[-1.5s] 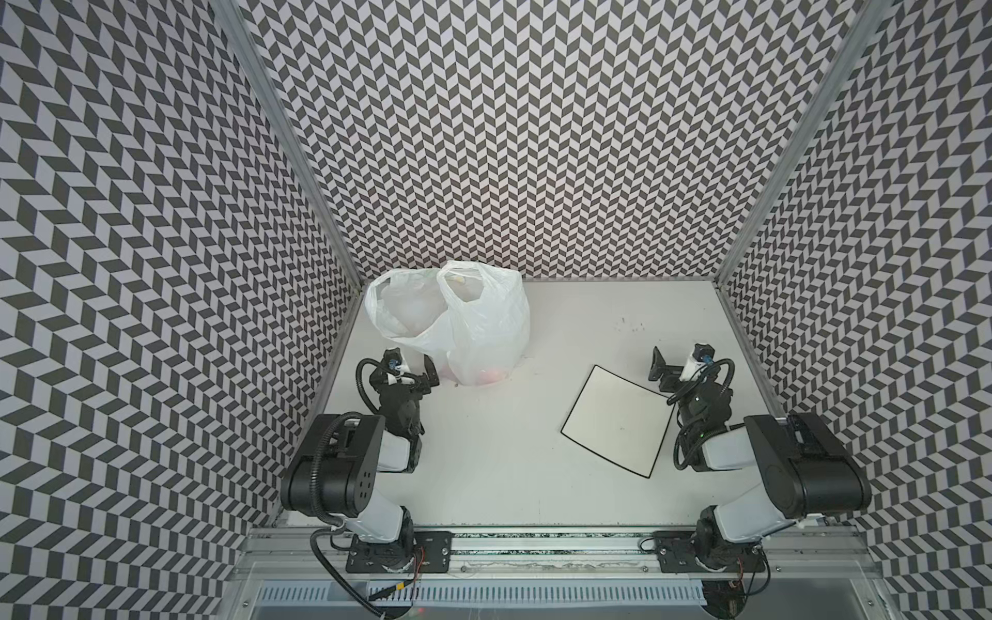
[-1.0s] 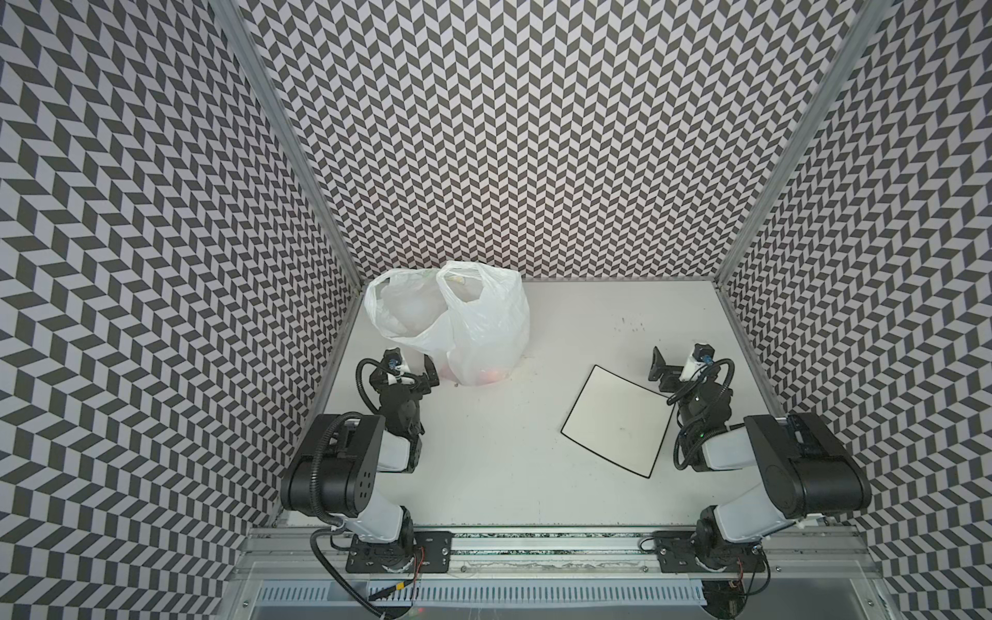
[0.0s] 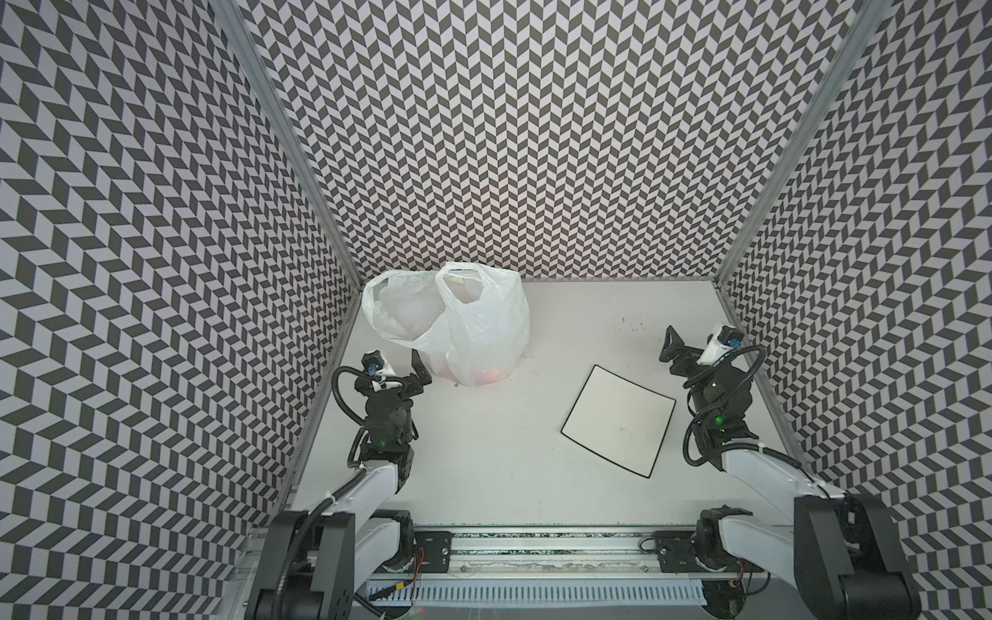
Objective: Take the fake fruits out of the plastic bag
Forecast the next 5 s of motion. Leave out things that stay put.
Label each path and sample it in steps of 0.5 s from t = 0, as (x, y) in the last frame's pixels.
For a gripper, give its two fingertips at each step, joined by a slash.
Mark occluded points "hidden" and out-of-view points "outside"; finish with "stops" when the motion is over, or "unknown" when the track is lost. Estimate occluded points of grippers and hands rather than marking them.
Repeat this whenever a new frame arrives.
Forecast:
white plastic bag: (457, 321) (458, 322) (459, 323) (460, 324) (465, 328) (473, 331) (472, 336) (466, 340) (464, 342) (474, 348) (500, 357)
fake strawberry with green leaves: hidden hidden hidden hidden (451, 367) (457, 370) hidden (464, 387) (462, 386) (463, 383) (470, 380)
small red fake cherry with stem: hidden hidden hidden hidden (437, 361) (440, 366) hidden hidden hidden hidden (467, 369)
robot's left gripper: (374, 360)/(413, 348) (351, 340)/(394, 321) (325, 287)/(375, 277) (365, 289)/(390, 289) (391, 286)/(391, 286) (469, 328)/(470, 328) (468, 341)/(468, 341) (459, 362)/(459, 362) (454, 366)/(454, 366) (444, 371)/(444, 371) (455, 378)/(455, 378)
robot's right gripper: (667, 329)/(705, 336) (594, 336)/(620, 336) (554, 355)/(577, 348) (555, 354)/(578, 346) (555, 353)/(578, 345) (548, 347)/(572, 340) (489, 348)/(511, 335) (443, 320)/(469, 313) (422, 312)/(436, 310) (445, 318)/(446, 318) (564, 326)/(565, 326)

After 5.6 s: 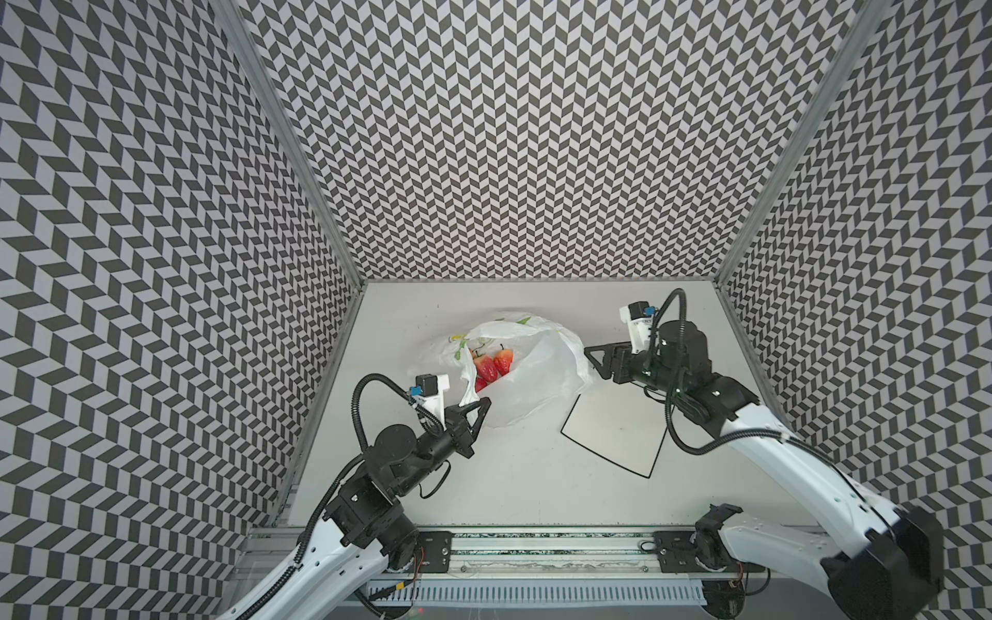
white plastic bag: (510, 369) (497, 370) stops
red and yellow fake strawberry: (488, 367) (493, 367) hidden hidden hidden hidden (480, 366) (489, 367) (522, 389) (587, 400) hidden
robot's left gripper: (489, 400)/(489, 400) (495, 407)/(495, 408) (477, 412)/(477, 412) (461, 409)/(462, 409) (456, 408)/(456, 408) (453, 405)/(454, 405) (453, 403)/(454, 403) (459, 395)/(459, 395) stops
robot's right gripper: (585, 351)/(605, 348) (544, 404)/(554, 390) (481, 394)/(492, 387) (473, 365)/(489, 360) (468, 363)/(488, 355) (466, 366)/(486, 358) (468, 366)/(483, 359) (472, 367)/(487, 362) (505, 393)/(518, 384) (582, 415)/(598, 409) (596, 393)/(613, 395)

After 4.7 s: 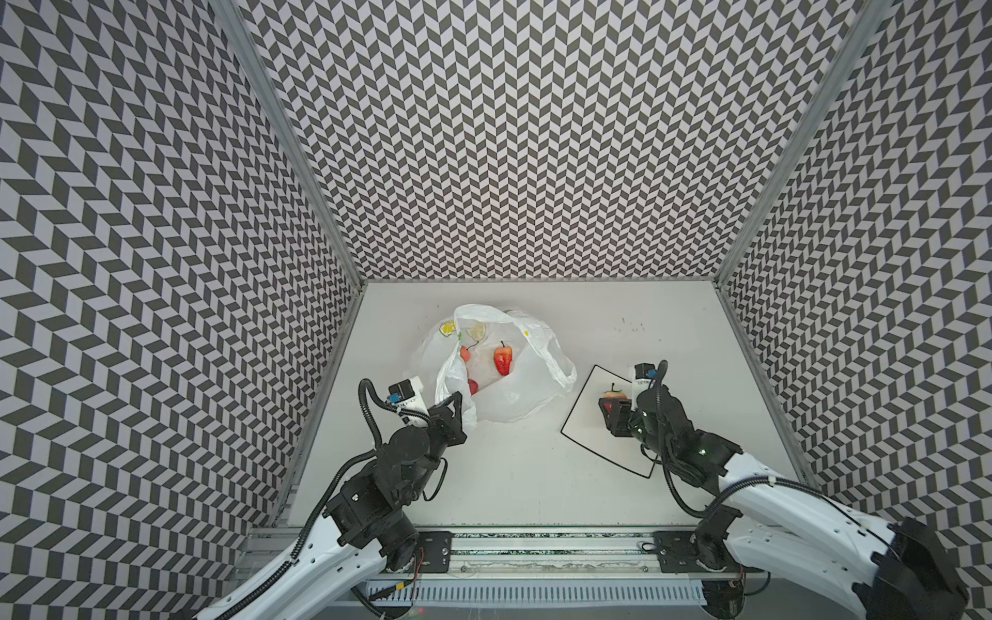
red and yellow fake strawberry: (614, 405) hidden hidden (605, 389) (603, 388) (603, 388) (603, 388) hidden hidden hidden (603, 388)
red-orange fake apple with stem: (502, 360) (502, 360) (502, 360) (502, 360) (502, 360) (502, 360) hidden hidden hidden hidden (500, 390)
robot's right gripper: (600, 403)/(617, 403) (591, 386)/(608, 387) (589, 379)/(614, 380) (600, 354)/(628, 356) (534, 400)/(553, 388) (482, 382)/(501, 372) (489, 352)/(510, 347) (486, 353)/(510, 347) (488, 357)/(507, 352) (479, 360)/(497, 354) (488, 393)/(505, 384)

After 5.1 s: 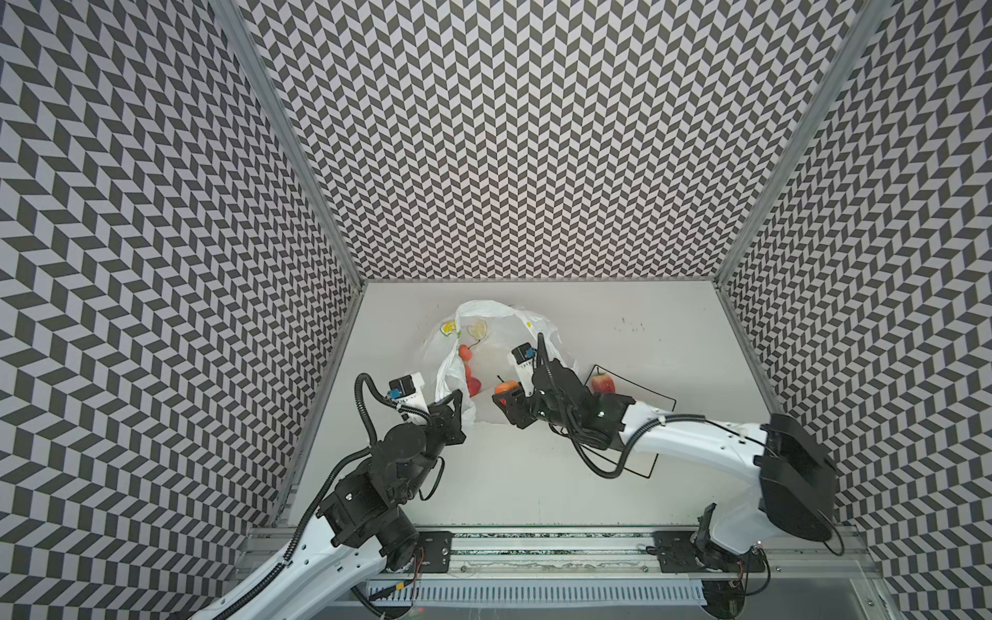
red-orange fake apple with stem: (507, 395) (578, 412) hidden hidden (626, 392) (626, 392) (626, 392) (626, 392) hidden hidden (626, 392)
robot's left gripper: (460, 392)/(460, 392) (461, 393)/(462, 393) (463, 393)/(463, 393) (461, 394)/(461, 394) (460, 395)/(460, 395) (458, 397)/(458, 397) (442, 411)/(442, 411) (443, 431)/(443, 431) stops
robot's right gripper: (494, 398)/(511, 388) (566, 417)/(583, 408) (613, 394)/(634, 397) (615, 381)/(638, 387) (619, 362)/(644, 370) (526, 414)/(545, 399) (461, 391)/(479, 381) (480, 399)/(503, 391) (455, 381)/(479, 371) (450, 392)/(473, 373) (452, 388)/(470, 372)

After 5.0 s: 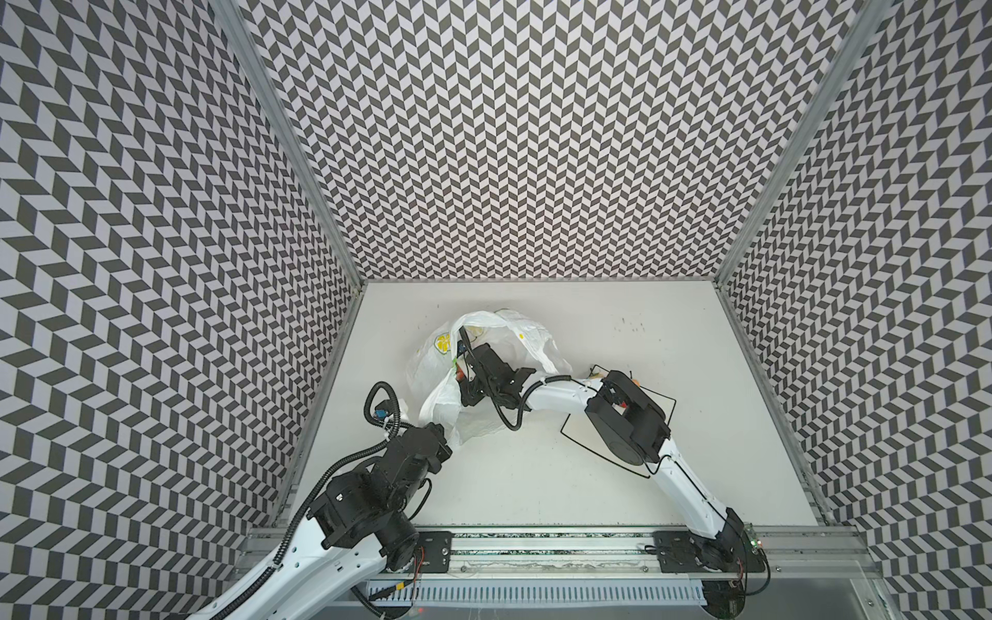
fake strawberry with green leaves: hidden (474, 384) (492, 390) (550, 402) (609, 415) (595, 413) (590, 413) (591, 415) (592, 415) hidden (592, 415)
robot's left gripper: (441, 428)/(441, 428) (442, 421)/(442, 421) (446, 413)/(446, 413) (450, 409)/(450, 409) (451, 410)/(451, 410) (450, 410)/(450, 410) (449, 410)/(449, 410) (449, 411)/(450, 410) (450, 413)/(450, 413) (441, 424)/(442, 424) (431, 429)/(431, 429)
robot's right gripper: (452, 388)/(470, 372) (454, 385)/(474, 368) (478, 402)/(498, 383) (528, 409)/(549, 391) (595, 415)/(621, 416) (581, 409)/(604, 413) (574, 401)/(599, 408) (588, 391)/(615, 398) (538, 428)/(551, 414) (466, 407)/(483, 397) (461, 372)/(481, 373)

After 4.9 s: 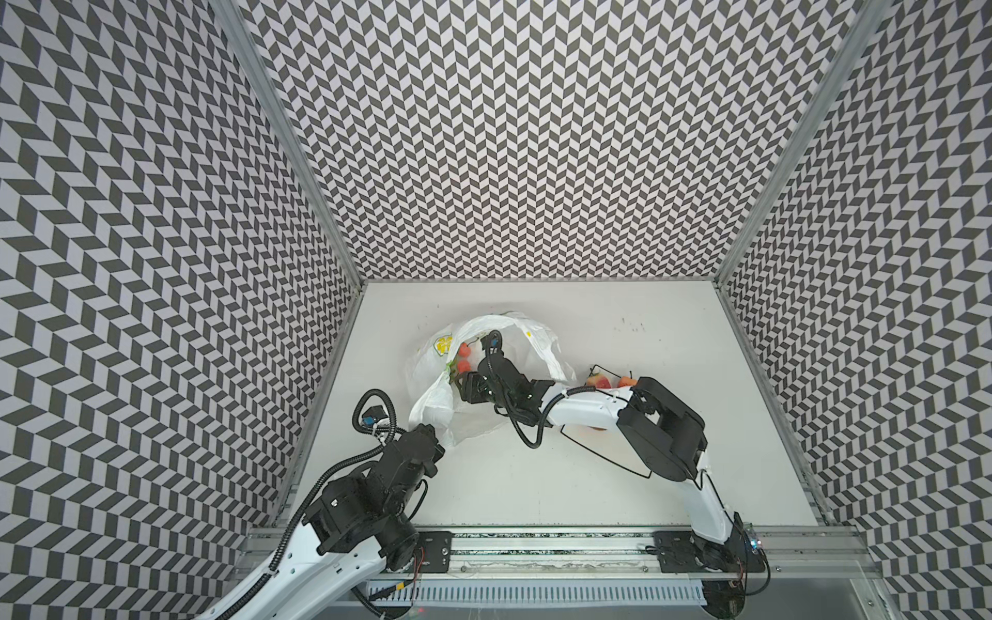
small red fake cherry with stem: (463, 367) (465, 369) hidden (467, 375) (479, 392) (515, 400) (571, 420) (597, 436) (600, 440) hidden hidden
robot's right gripper: (457, 377)/(478, 376) (459, 366)/(478, 369) (450, 364)/(466, 367) (455, 370)/(467, 372) (469, 386)/(482, 385) (497, 399)/(510, 394) (571, 421)/(586, 420) (595, 431)/(609, 440) (599, 429)/(612, 439) (591, 408)/(607, 410) (509, 424)/(522, 414)

